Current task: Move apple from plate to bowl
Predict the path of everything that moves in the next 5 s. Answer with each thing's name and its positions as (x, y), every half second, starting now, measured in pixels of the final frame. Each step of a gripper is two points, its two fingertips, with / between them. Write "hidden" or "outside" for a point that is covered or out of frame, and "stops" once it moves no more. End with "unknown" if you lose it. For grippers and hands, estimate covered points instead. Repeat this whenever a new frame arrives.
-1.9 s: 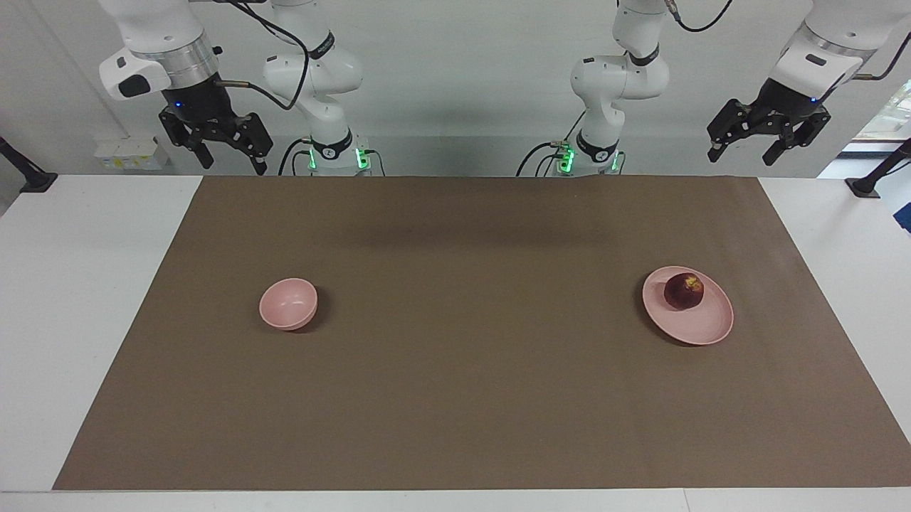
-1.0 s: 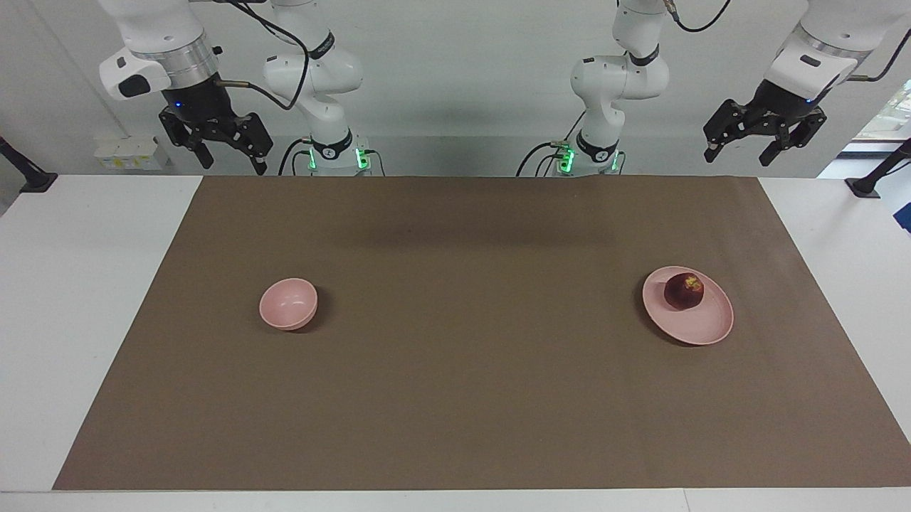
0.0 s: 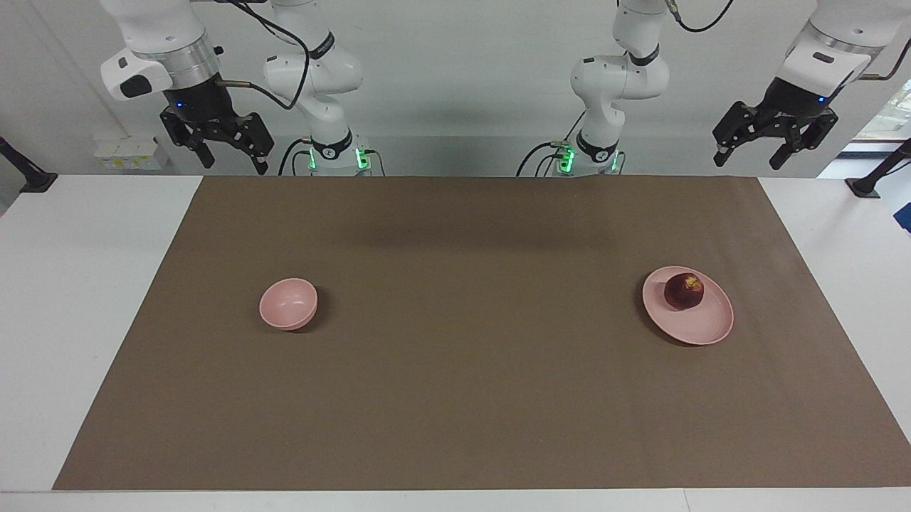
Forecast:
dark red apple: (683, 290) (683, 290) (683, 290) (683, 290) (683, 290) (683, 290) (683, 290) (677, 291) (638, 286) (588, 284) (539, 282)
robot's left gripper: (721, 162)/(773, 164) (721, 167)/(774, 169) (723, 189)/(776, 192) (704, 226)/(751, 228) (690, 252)/(733, 256) (681, 288)/(721, 292) (677, 289)/(708, 292) (676, 291)/(702, 294) (641, 281)/(665, 287) (587, 275)/(604, 285) (535, 274)/(550, 286)
robot's right gripper: (210, 164)/(260, 170) (207, 166)/(257, 173) (214, 184)/(263, 190) (263, 239)/(312, 240) (322, 280)/(367, 279) (359, 314)/(402, 313) (394, 314)/(433, 314) (401, 313)/(439, 314) (412, 298)/(448, 300) (444, 275)/(457, 295) (484, 256)/(492, 284)

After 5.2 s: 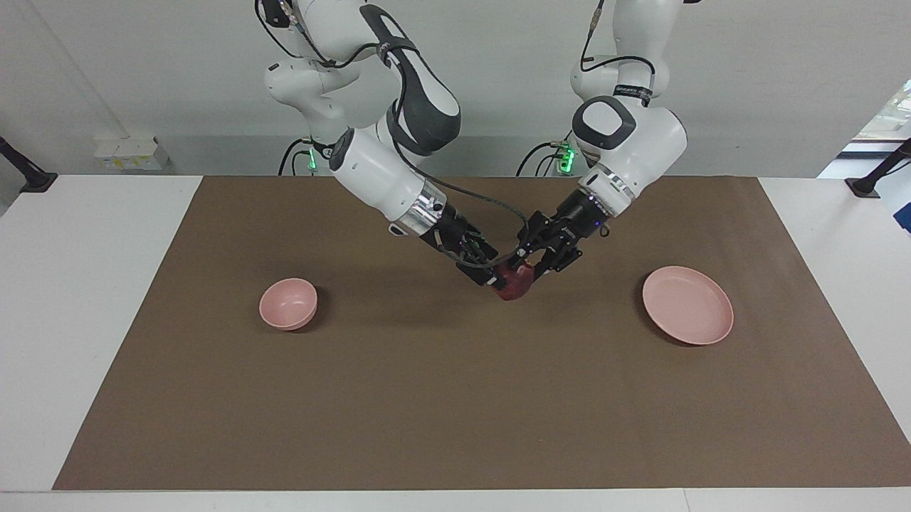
dark red apple: (514, 282) (498, 275) (495, 274) (491, 273) (452, 274) (350, 283) (274, 291) (270, 292) (277, 294) (283, 302) (283, 304)
robot's left gripper: (513, 268)/(529, 280) (495, 259)/(512, 273) (495, 260)/(512, 273) (490, 256)/(506, 270) (495, 252)/(519, 273) (516, 262)/(539, 281) (533, 272)/(562, 289) (575, 281)/(614, 292) (608, 274)/(653, 281) stops
robot's right gripper: (494, 256)/(502, 283) (494, 256)/(503, 283) (495, 261)/(504, 281) (484, 260)/(497, 277) (435, 269)/(453, 283) (348, 272)/(375, 280) (252, 286)/(283, 290) (263, 288)/(294, 292) (269, 295)/(299, 299) (268, 296)/(305, 301) (264, 286)/(305, 291)

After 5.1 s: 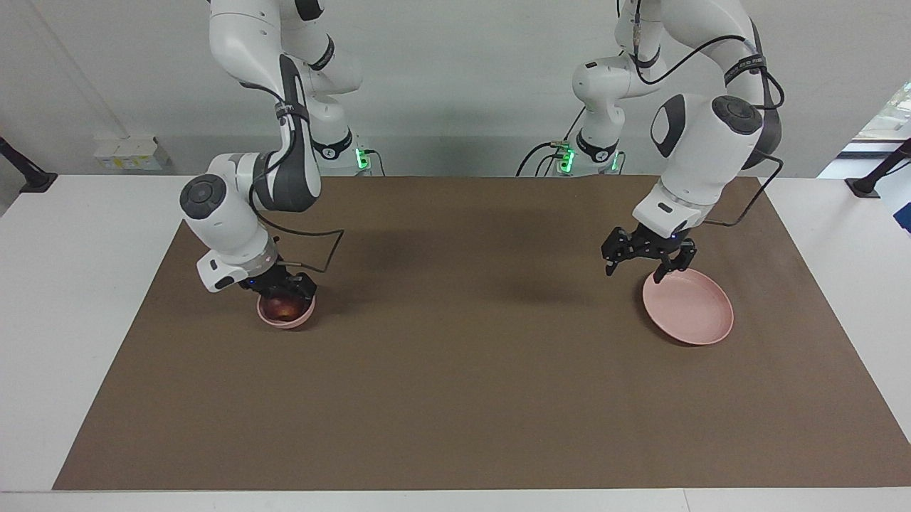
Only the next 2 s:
robot's left gripper: (611, 269)/(656, 276) (633, 249)/(681, 255) (671, 200)/(724, 203) (676, 168)/(729, 172) (688, 158)/(740, 160)
robot's right gripper: (256, 280)/(298, 285) (227, 219)/(275, 221) (197, 162)/(250, 162) (200, 155)/(251, 156) (196, 155)/(248, 155)

